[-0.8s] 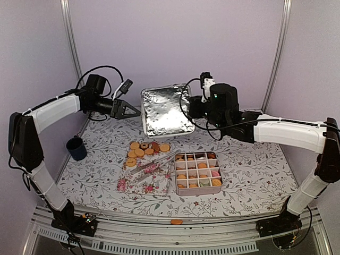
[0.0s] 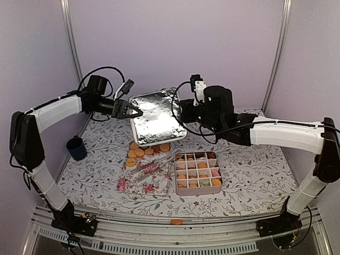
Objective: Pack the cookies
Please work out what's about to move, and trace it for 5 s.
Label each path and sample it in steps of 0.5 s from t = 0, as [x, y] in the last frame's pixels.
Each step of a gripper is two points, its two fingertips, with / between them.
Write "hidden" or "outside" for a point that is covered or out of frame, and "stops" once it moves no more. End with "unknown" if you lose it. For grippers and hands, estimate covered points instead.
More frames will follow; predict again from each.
pink tin lid with bunny picture: [158, 117] [156, 118] [154, 124] [156, 128] [166, 122] [185, 135] [194, 147] [199, 158] [201, 166] stops
robot's left gripper: [142, 114]/[142, 114] [140, 114]/[140, 114] [136, 117]/[136, 119] [140, 121]/[141, 122] [144, 119]/[144, 120] [148, 117]/[147, 136] [140, 129]/[138, 153] [131, 136]/[133, 157] [128, 141]/[133, 161] [126, 142]/[133, 160] [117, 143]/[125, 158]
robot's right gripper: [181, 102]/[182, 102] [172, 103]/[188, 103] [194, 97]/[204, 106] [185, 112]/[192, 123] [181, 114]/[185, 123] [192, 123]/[192, 125] [218, 149]/[219, 151] [219, 155]/[219, 156] [216, 159]/[224, 168] [219, 156]/[234, 163] [207, 157]/[223, 161]

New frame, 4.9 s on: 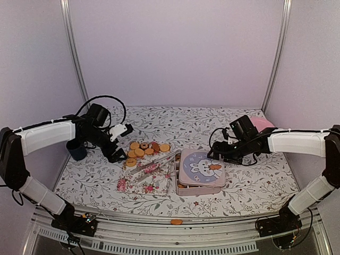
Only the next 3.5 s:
pink tin lid with bunny picture: [202, 168] [201, 168] [201, 168] [197, 169] stops
robot's left gripper: [118, 143]/[126, 158] [117, 142]/[126, 156] [113, 141]/[123, 155] [108, 141]/[119, 152] [105, 139]/[117, 149] [88, 136]/[103, 141] [85, 134]/[102, 140] [86, 144]/[102, 150]
robot's right gripper: [208, 156]/[224, 160] [202, 151]/[218, 155] [206, 153]/[224, 155] [200, 161]/[217, 163] [203, 156]/[221, 157] [247, 141]/[267, 141] [261, 135]/[279, 136] [259, 131]/[277, 132]

